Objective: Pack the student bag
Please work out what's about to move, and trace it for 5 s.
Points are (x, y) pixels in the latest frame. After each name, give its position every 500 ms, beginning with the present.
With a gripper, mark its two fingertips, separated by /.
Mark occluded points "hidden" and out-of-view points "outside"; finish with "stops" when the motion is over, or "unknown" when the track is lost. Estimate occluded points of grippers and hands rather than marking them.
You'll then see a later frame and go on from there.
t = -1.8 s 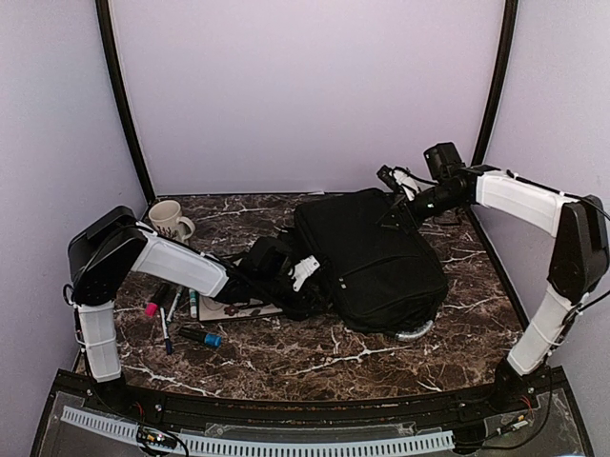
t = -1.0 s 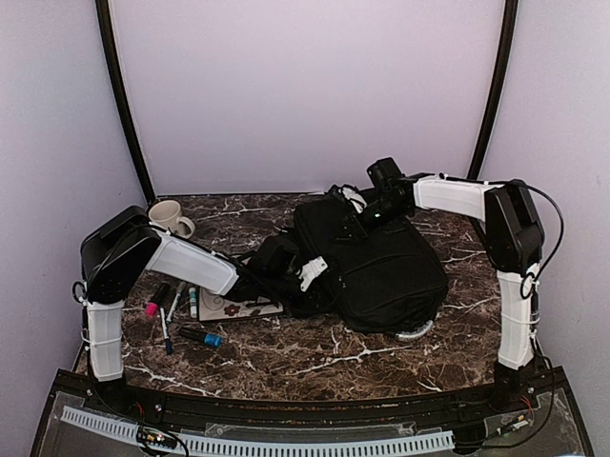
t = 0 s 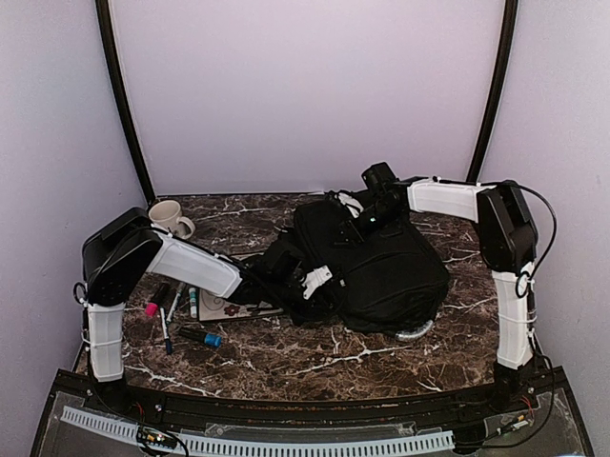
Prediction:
black backpack: (369, 261) (367, 260) (367, 259) (367, 258) (367, 257) (367, 257) (366, 257) (366, 255) (367, 248) (368, 244) (371, 241)
robot's left gripper: (330, 314)/(330, 315) (340, 326)/(340, 327) (361, 331)/(361, 332) (362, 336)/(363, 337) (370, 329)/(373, 338) (340, 317)/(341, 341) (344, 288)/(344, 313) (365, 293)/(360, 318) (378, 293)/(376, 302) (390, 283)/(390, 285) (404, 277)/(405, 278)
robot's right gripper: (333, 245)/(341, 239) (331, 245)/(340, 239) (329, 245)/(339, 238) (330, 245)/(339, 238) (330, 244)/(340, 237) (384, 245)/(397, 229) (418, 289)/(432, 272) (418, 291)/(431, 278) (417, 274)/(432, 264) (436, 232)/(460, 216) (436, 278)/(445, 269)

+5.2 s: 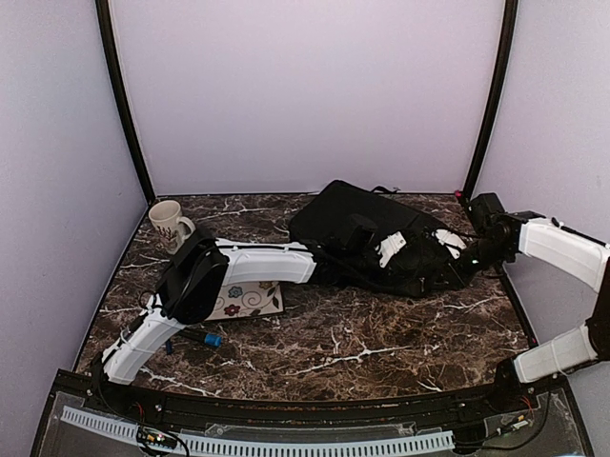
robot's left gripper: (406, 276)/(407, 277) (408, 274)/(408, 275) (408, 273)/(409, 274) (409, 271)/(410, 273) (409, 272)/(410, 273) (409, 272)/(410, 273) (409, 272)/(410, 273) (409, 272)/(410, 273) (408, 274)/(409, 276) (398, 286)/(398, 287) (379, 282)/(385, 304)
robot's right gripper: (431, 284)/(439, 275) (420, 291)/(429, 280) (422, 283)/(425, 280) (426, 280)/(427, 279) (425, 279)/(428, 277) (424, 278)/(428, 275) (423, 277)/(428, 273) (424, 275)/(425, 274) (431, 281)/(432, 280) (430, 285)/(431, 284) (426, 295)/(426, 295)

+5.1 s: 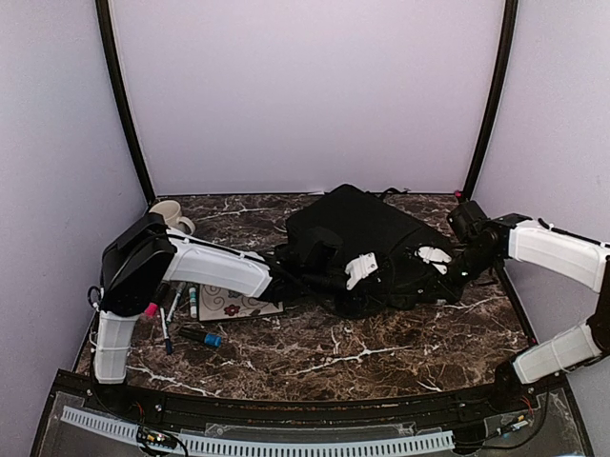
black backpack: (364, 248) (363, 248) (362, 248) (363, 250) (357, 253) (348, 257) (343, 261) stops
robot's left gripper: (378, 284)/(384, 309) (397, 281)/(402, 306) (399, 291)/(399, 293) (386, 300)/(386, 302) (359, 299)/(360, 302) (321, 286)/(329, 316) (348, 291)/(356, 314) (366, 299)/(370, 321) (369, 307)/(370, 313) (370, 308)/(370, 309) (365, 311)/(365, 312)
robot's right gripper: (425, 296)/(425, 296) (415, 302)/(415, 302) (421, 303)/(421, 303) (443, 304)/(443, 303) (443, 296)/(443, 296) (408, 305)/(408, 304) (391, 313)/(391, 313) (386, 318)/(387, 317) (386, 317)/(387, 316) (403, 312)/(404, 311) (419, 300)/(419, 300)

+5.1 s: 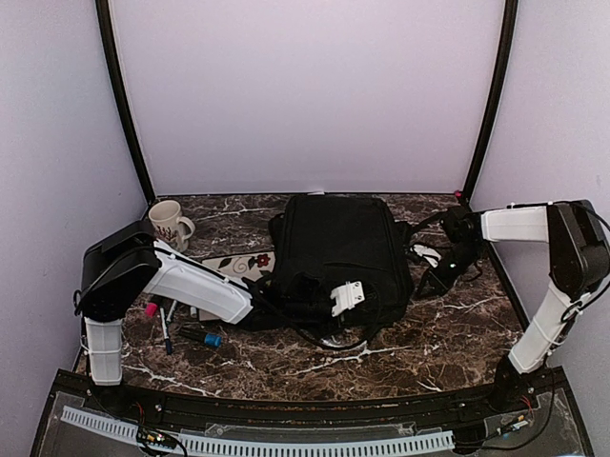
black backpack: (340, 261) (343, 262) (347, 262) (348, 262) (349, 262) (349, 262) (352, 261) (364, 259) stops
robot's left gripper: (365, 311)/(365, 312) (363, 313)/(363, 314) (366, 313)/(366, 314) (360, 300)/(363, 318) (309, 241)/(328, 266) (261, 249)/(280, 257) (282, 286)/(286, 288) (312, 285)/(318, 288) (251, 274)/(271, 283) (175, 278)/(196, 280) (147, 279)/(167, 281)
robot's right gripper: (421, 296)/(421, 295) (426, 292)/(426, 292) (425, 292)/(425, 291) (443, 272)/(451, 267) (426, 236)/(435, 227) (381, 280)/(382, 277) (379, 295)/(380, 289) (382, 288)/(385, 282) (382, 286)/(386, 279) (383, 284)/(386, 275) (384, 281)/(387, 272)

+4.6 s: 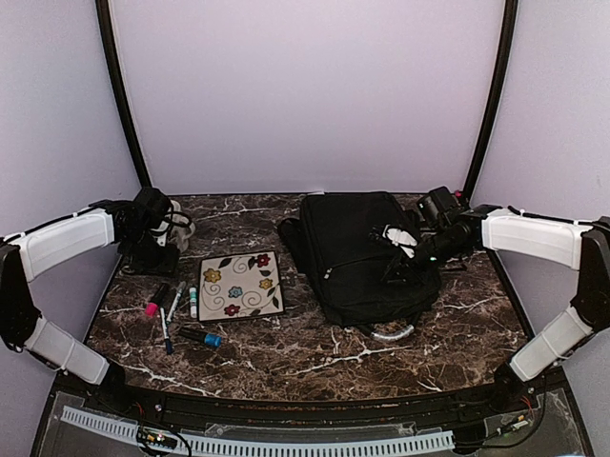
black backpack: (367, 259) (367, 259) (367, 259) (367, 259) (367, 259) (367, 259) (367, 258) (363, 252) (357, 248) (363, 260) (365, 265)
black highlighter with pink cap: (156, 299) (156, 299) (156, 299) (155, 294) (159, 271) (235, 233) (300, 261) (328, 281) (333, 287) (347, 279) hidden
robot's left gripper: (157, 272)/(178, 274) (148, 283)/(168, 286) (146, 291)/(162, 293) (152, 294)/(161, 295) (151, 252)/(160, 252) (236, 217)/(244, 219) (306, 247)/(313, 251) (334, 264)/(341, 270) (339, 271)/(345, 278) (356, 262)/(361, 273) (378, 268)/(378, 281)
robot's right gripper: (384, 283)/(387, 274) (385, 282)/(388, 273) (386, 284)/(389, 275) (387, 284)/(390, 274) (387, 283)/(390, 274) (396, 268)/(401, 256) (393, 263)/(400, 249) (387, 244)/(393, 234) (379, 237)/(380, 236) (385, 235)/(386, 234) (385, 241)/(386, 240)

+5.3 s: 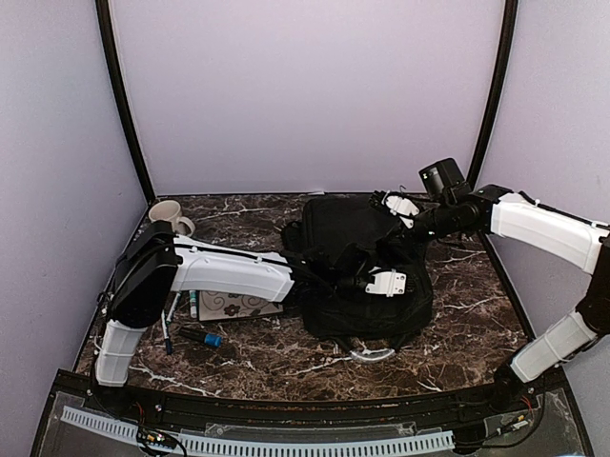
robot's left gripper: (382, 265)/(381, 276) (383, 240)/(382, 249) (379, 239)/(379, 259) (360, 227)/(370, 252) (285, 227)/(305, 245) (191, 257)/(210, 257) (167, 278)/(185, 281) (168, 293)/(179, 296) (170, 297)/(178, 300) stops
robot's right gripper: (384, 242)/(384, 241) (385, 237)/(385, 236) (384, 235)/(385, 234) (387, 246)/(387, 246) (384, 255)/(384, 254) stops

